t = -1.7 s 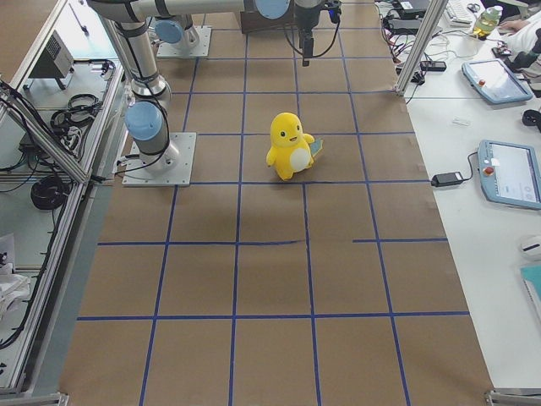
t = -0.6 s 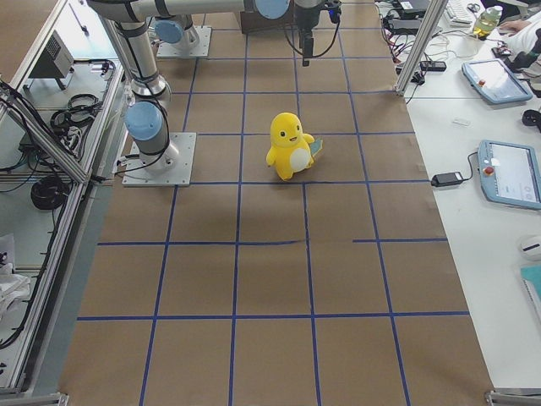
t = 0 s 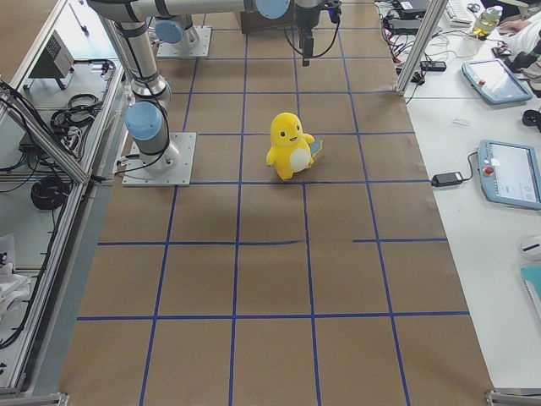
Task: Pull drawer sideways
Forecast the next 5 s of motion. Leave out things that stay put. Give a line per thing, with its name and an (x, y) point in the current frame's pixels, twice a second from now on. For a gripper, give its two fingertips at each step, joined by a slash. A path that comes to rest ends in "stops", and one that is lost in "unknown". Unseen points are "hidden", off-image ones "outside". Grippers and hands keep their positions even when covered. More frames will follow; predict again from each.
robot's left gripper: outside outside/(277, 13) (282, 0)/(279, 20) (284, 0)/(278, 20) (282, 1)/(279, 20) outside/(279, 13) outside/(279, 8) outside/(281, 7) outside/(281, 2) stops

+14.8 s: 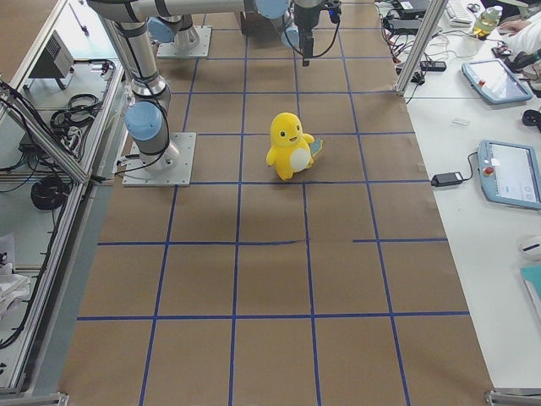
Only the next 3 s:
robot's left gripper: (287, 8)/(286, 12) (287, 9)/(286, 13) (287, 3)/(284, 18) outside/(282, 18) outside/(283, 8) outside outside

